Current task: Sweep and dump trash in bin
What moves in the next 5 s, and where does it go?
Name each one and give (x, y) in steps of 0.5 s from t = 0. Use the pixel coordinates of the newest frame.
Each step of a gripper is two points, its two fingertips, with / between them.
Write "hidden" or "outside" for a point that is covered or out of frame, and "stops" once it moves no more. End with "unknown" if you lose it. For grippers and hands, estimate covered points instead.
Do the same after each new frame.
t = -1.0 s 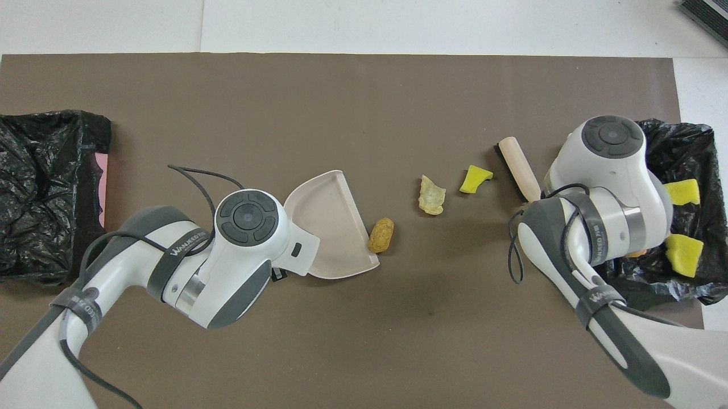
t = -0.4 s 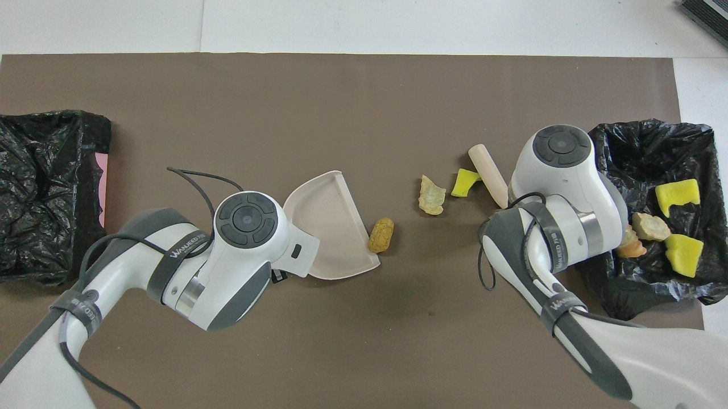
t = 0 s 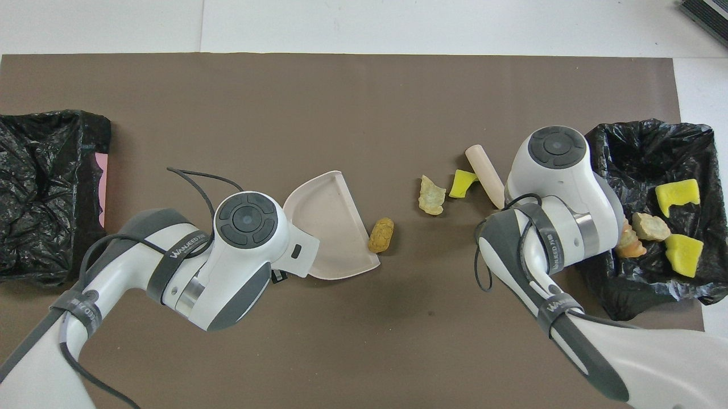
beige dustpan: (322, 232) (322, 232) (319, 232) (289, 220) (204, 212) (82, 211) (14, 219) (4, 230) hidden (14, 210) (35, 201)
beige hand brush: (505, 209) (368, 263) (392, 251) (417, 247) hidden (334, 308) stops
pale food chunk: (431, 197) (329, 210) (327, 209) (300, 197) (220, 188) (91, 186) hidden hidden (56, 190) (56, 190) hidden
yellow sponge piece: (463, 183) (342, 240) (338, 243) (307, 234) (227, 228) (105, 228) hidden hidden (61, 231) (61, 231) hidden
brown oval nugget: (381, 235) (326, 261) (319, 262) (284, 251) (202, 246) (79, 251) hidden hidden (25, 257) hidden (20, 254)
robot's left gripper: (273, 258)/(267, 245) (273, 258)/(267, 245) (268, 255)/(264, 242) (222, 235)/(219, 221) (109, 233)/(105, 217) outside outside outside outside outside (7, 234)/outside
robot's right gripper: (442, 253)/(432, 257) (378, 281)/(367, 284) (398, 268)/(387, 270) (430, 262)/(420, 264) (391, 293)/(380, 295) (348, 326)/(337, 327) (343, 336)/(332, 337) (360, 330)/(322, 332) (398, 302)/(349, 304) (463, 242)/(411, 252) (543, 194)/(491, 209)

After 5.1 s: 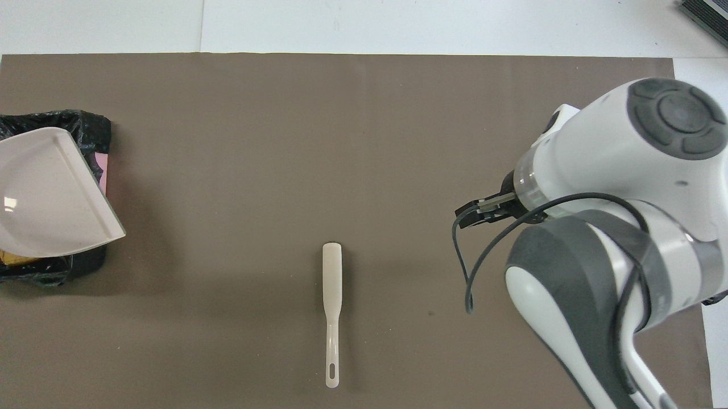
beige dustpan: (42, 198) (184, 173) (273, 147) (313, 139) (333, 139) (334, 146) (334, 152) stops
robot's left gripper: (54, 234)/(42, 221) (181, 218)/(166, 210) (280, 193)/(265, 191) (319, 173)/(304, 172) (333, 179)/(319, 179) (335, 188)/(321, 188) (339, 191)/(316, 190) (305, 180)/(258, 176) (191, 185)/(131, 176) (91, 195)/(20, 186) (76, 209)/(5, 198)
robot's right gripper: (565, 185)/(512, 200) (648, 167)/(593, 182) (697, 171)/(641, 182) (689, 190)/(629, 196) (697, 201)/(634, 207) (696, 201)/(634, 207) (697, 192)/(634, 197) (698, 186)/(633, 186) stops

